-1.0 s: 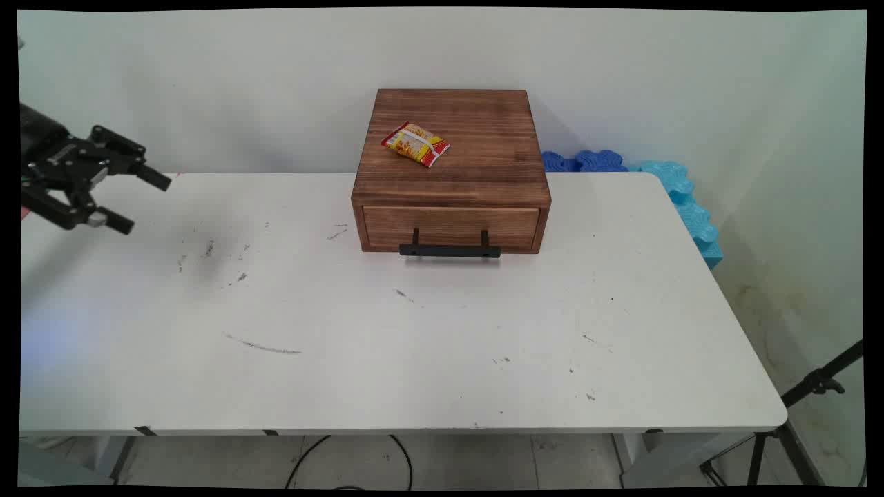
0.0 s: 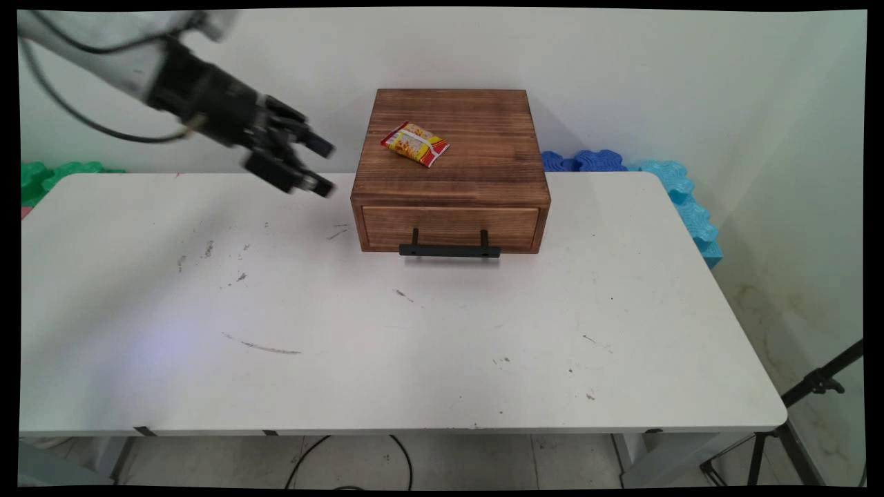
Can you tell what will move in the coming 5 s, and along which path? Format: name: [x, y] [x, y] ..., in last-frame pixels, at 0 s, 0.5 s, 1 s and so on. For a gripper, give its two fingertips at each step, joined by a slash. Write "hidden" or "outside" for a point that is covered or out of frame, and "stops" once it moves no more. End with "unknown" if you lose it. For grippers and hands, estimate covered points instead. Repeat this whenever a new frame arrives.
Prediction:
wooden drawer with black handle: [450, 173] [450, 173] [450, 173] [450, 173] [450, 173] [450, 174] [450, 180] [450, 189] [450, 200] [450, 211] [450, 224]
small blue box: hidden hidden hidden hidden hidden hidden hidden hidden [452, 208] [452, 215] [453, 228]
orange and green snack packet: hidden hidden hidden hidden hidden hidden hidden [447, 217] [448, 225] [450, 236] [450, 249]
black robot gripper: [331, 152]/[331, 191] [400, 183]/[405, 226] [431, 213]/[434, 257] [444, 231]/[446, 276] [448, 241]/[451, 287] [451, 248]/[453, 295] [450, 258]/[451, 306] [448, 270]/[449, 320] [446, 284]/[446, 335] [443, 300]/[442, 352] [440, 318]/[439, 373]

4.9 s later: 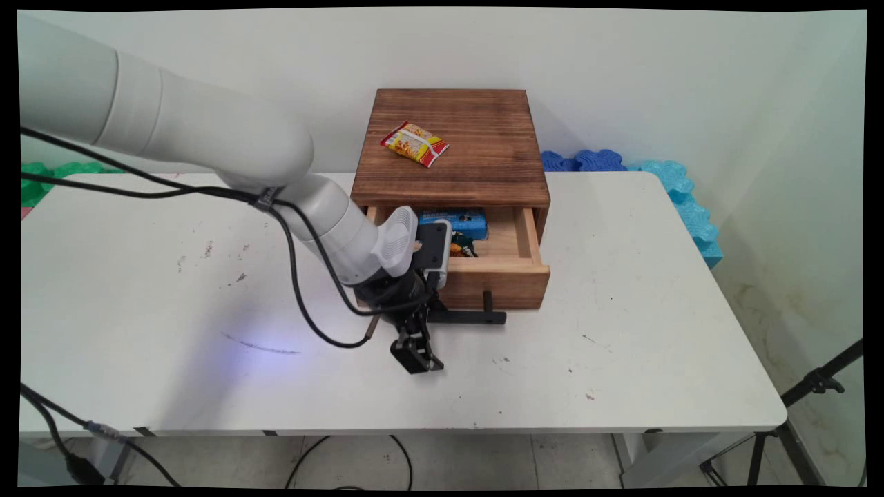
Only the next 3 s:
wooden drawer with black handle: [450, 220] [451, 235] [451, 251] [452, 263] [452, 271] [452, 279] [452, 284]
small blue box: [453, 224] [453, 238] [453, 253] [453, 265] [453, 272] [452, 279] [452, 284]
orange and green snack packet: [450, 244] [450, 260] [450, 275] [451, 288] [451, 296] [450, 304] [450, 309]
black robot gripper: [441, 312]/[439, 366] [439, 333]/[437, 391] [436, 354]/[434, 417] [437, 372]/[434, 438] [442, 382]/[438, 451] [442, 394]/[440, 464] [441, 402]/[439, 474]

